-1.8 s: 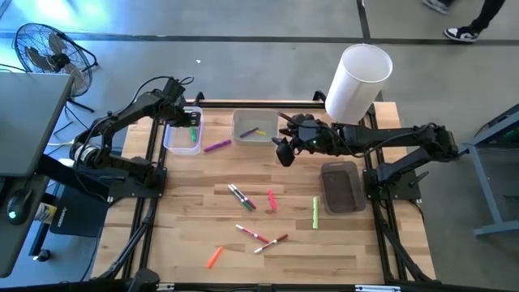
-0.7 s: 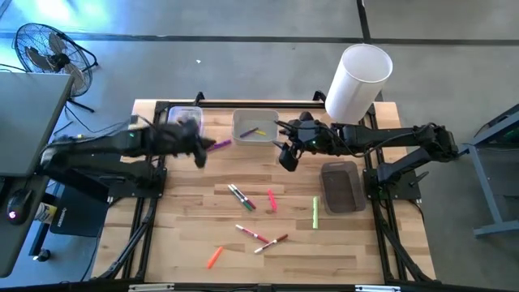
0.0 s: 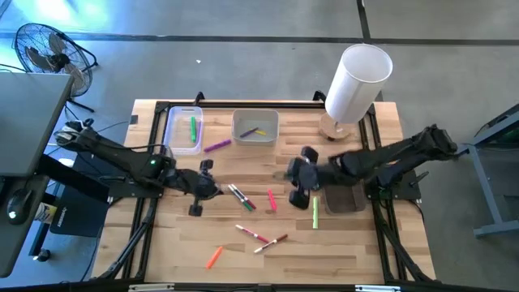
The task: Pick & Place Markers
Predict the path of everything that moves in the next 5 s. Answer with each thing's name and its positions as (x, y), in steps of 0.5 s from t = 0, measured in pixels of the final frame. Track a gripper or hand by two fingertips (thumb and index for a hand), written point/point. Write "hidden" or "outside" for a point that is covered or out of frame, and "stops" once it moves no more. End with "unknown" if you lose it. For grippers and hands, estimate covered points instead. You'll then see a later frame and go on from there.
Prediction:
white marker with brown cap: (271, 243) (271, 243) hidden hidden (272, 244) hidden hidden hidden hidden hidden (326, 191)
white marker with pink cap: (252, 234) (252, 234) (252, 234) (252, 234) (253, 226) (253, 220) (254, 215) (255, 210) stops
robot's left gripper: (223, 194)/(223, 194) (215, 200)/(215, 200) (213, 205)/(213, 205) (213, 205)/(213, 205) (213, 205)/(213, 205) (212, 207)/(212, 207) (214, 205)/(214, 205) (216, 200)/(216, 200) (218, 194)/(218, 195) (220, 183)/(220, 191) (218, 166)/(221, 174)
robot's right gripper: (284, 179)/(284, 179) (276, 223)/(276, 223) (277, 244)/(276, 238) (276, 246)/(275, 240) (277, 247)/(276, 246) (284, 228)/(284, 227) (330, 187)/(331, 187) (342, 195)/(345, 194) (339, 197)/(345, 195) (326, 181)/(332, 179) (316, 162)/(321, 158)

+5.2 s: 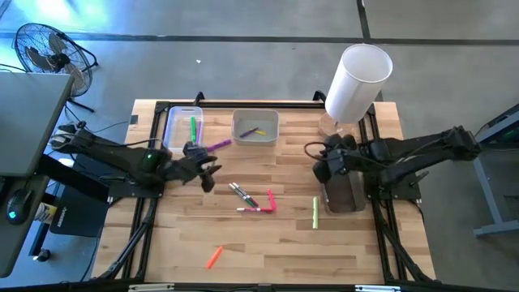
thick green marker: (193, 130) hidden (193, 130) (193, 130) (193, 130) (193, 130) (193, 130) (193, 130) (192, 130) (190, 130) (181, 130)
thick purple marker: (217, 146) (217, 146) (217, 146) (219, 149) (222, 152) (223, 162) (223, 166) (217, 156) (205, 141) (195, 129) (195, 129)
robot's left gripper: (218, 158)/(222, 165) (217, 149)/(221, 155) (218, 141)/(219, 148) (218, 144)/(218, 151) (222, 152)/(222, 154) (220, 165)/(220, 168) (222, 171)/(222, 173) (216, 142)/(217, 144) (191, 124)/(193, 125) (186, 122)/(192, 123) (204, 116)/(204, 116)
robot's right gripper: (315, 157)/(319, 154) (306, 149)/(309, 145) (305, 141)/(308, 138) (305, 138)/(308, 135) (305, 138)/(308, 135) (304, 140)/(307, 137) (304, 141)/(306, 138) (303, 139)/(306, 136) (302, 135)/(305, 132) stops

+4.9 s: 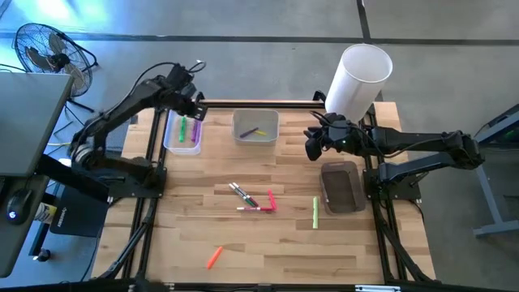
pink highlighter: (272, 200) (272, 200) (272, 200) (272, 200) (272, 200) (272, 200) (272, 200) (272, 200) hidden (264, 115) hidden
human hand: outside outside outside outside outside outside (410, 41)/(411, 45) outside outside (127, 78)/(135, 79) (92, 85)/(98, 83)
robot's left gripper: (197, 113)/(198, 113) (232, 155)/(232, 155) (237, 195)/(237, 195) (221, 191)/(221, 191) (205, 183)/(205, 183) (200, 183)/(200, 183) (198, 187)/(198, 187) (198, 187)/(198, 187) (200, 186)/(200, 186) (202, 175)/(202, 175) (203, 169)/(203, 169)
robot's right gripper: (303, 132)/(307, 130) (302, 135)/(305, 133) (301, 142)/(301, 142) (281, 162)/(281, 162) (271, 184)/(274, 182) (268, 192)/(274, 188) (270, 201)/(275, 197) (271, 198)/(271, 198) (276, 175)/(277, 174) (264, 121)/(265, 121) (260, 117)/(260, 117)

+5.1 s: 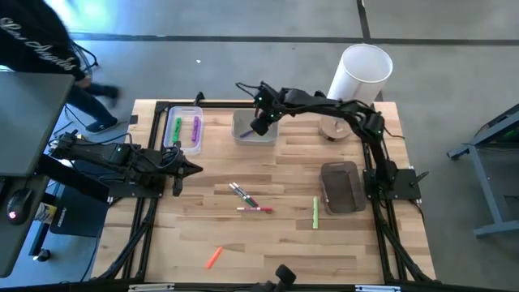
human hand: (83, 87)/(89, 84) outside outside outside outside outside (11, 196)/(24, 195) (11, 193)/(24, 194) stops
robot's left gripper: (203, 169)/(203, 169) (203, 170)/(203, 170) (203, 170)/(203, 170) (202, 170)/(202, 170) (203, 167)/(203, 173) (215, 173)/(217, 178) (235, 200)/(235, 200) (237, 213)/(237, 213) (231, 216)/(231, 216) (216, 212)/(216, 212) (204, 206)/(204, 206)
robot's right gripper: (261, 120)/(262, 119) (263, 122)/(266, 119) (264, 119)/(265, 118) (270, 124)/(270, 124) (277, 158)/(277, 158) (281, 179)/(281, 179) (296, 192)/(296, 192) (298, 194)/(298, 194) (306, 201)/(306, 201) (279, 212)/(279, 212) (266, 211)/(266, 211)

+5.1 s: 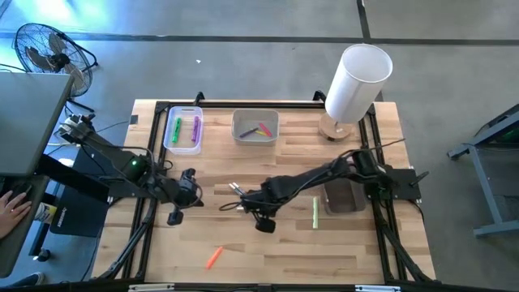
white marker with pink cap: (255, 209) (255, 209) (255, 205) hidden hidden hidden hidden hidden (339, 189) stops
white marker with green cap: (242, 196) (242, 196) (242, 191) (245, 185) (249, 179) (252, 172) (254, 164) (256, 155) (257, 150) stops
white marker with dark red cap: (246, 195) (246, 195) (247, 191) (252, 182) (257, 174) (261, 164) (263, 155) (264, 149) stops
human hand: (11, 191)/(25, 193) (11, 191)/(25, 193) (12, 192)/(26, 195) outside outside outside (31, 36)/(32, 43) outside outside outside outside
robot's left gripper: (203, 206)/(203, 206) (203, 206)/(203, 206) (206, 201)/(206, 201) (206, 201)/(206, 201) (206, 201)/(206, 201) (214, 189)/(214, 189) (220, 174)/(220, 174) (222, 171)/(222, 171) (231, 177)/(231, 177) (231, 188)/(231, 188) (225, 224)/(225, 224)
robot's right gripper: (265, 212)/(266, 210) (264, 213)/(264, 207) (264, 214)/(264, 212) (261, 212)/(261, 211) (291, 184)/(292, 183) (340, 190)/(341, 190) (344, 194)/(352, 190) (338, 178)/(344, 174) (324, 166)/(327, 162) (322, 162)/(323, 161) (322, 168)/(322, 168)

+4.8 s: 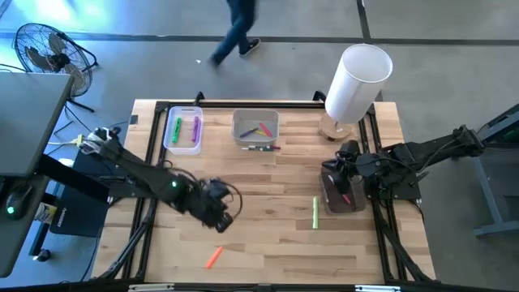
orange highlighter: (215, 257) (215, 257) (215, 257) (214, 257) (214, 258) (234, 234) (250, 170) (250, 121) (252, 128) (255, 134) (255, 134)
robot's left gripper: (228, 207)/(228, 207) (218, 243)/(218, 243) (218, 248)/(224, 252) (211, 251)/(218, 256) (213, 255)/(214, 256) (235, 234)/(236, 234) (267, 161)/(268, 162) (254, 118)/(255, 119) (253, 122)/(254, 126) (254, 123)/(255, 125) (263, 168)/(263, 168)
robot's right gripper: (322, 165)/(322, 165) (322, 171)/(322, 171) (322, 171)/(322, 171) (322, 171)/(322, 171) (322, 171)/(322, 171) (322, 171)/(322, 171) (322, 166)/(322, 166) (322, 148)/(322, 148) (322, 144)/(322, 144) (322, 145)/(322, 145) (320, 152)/(320, 152)

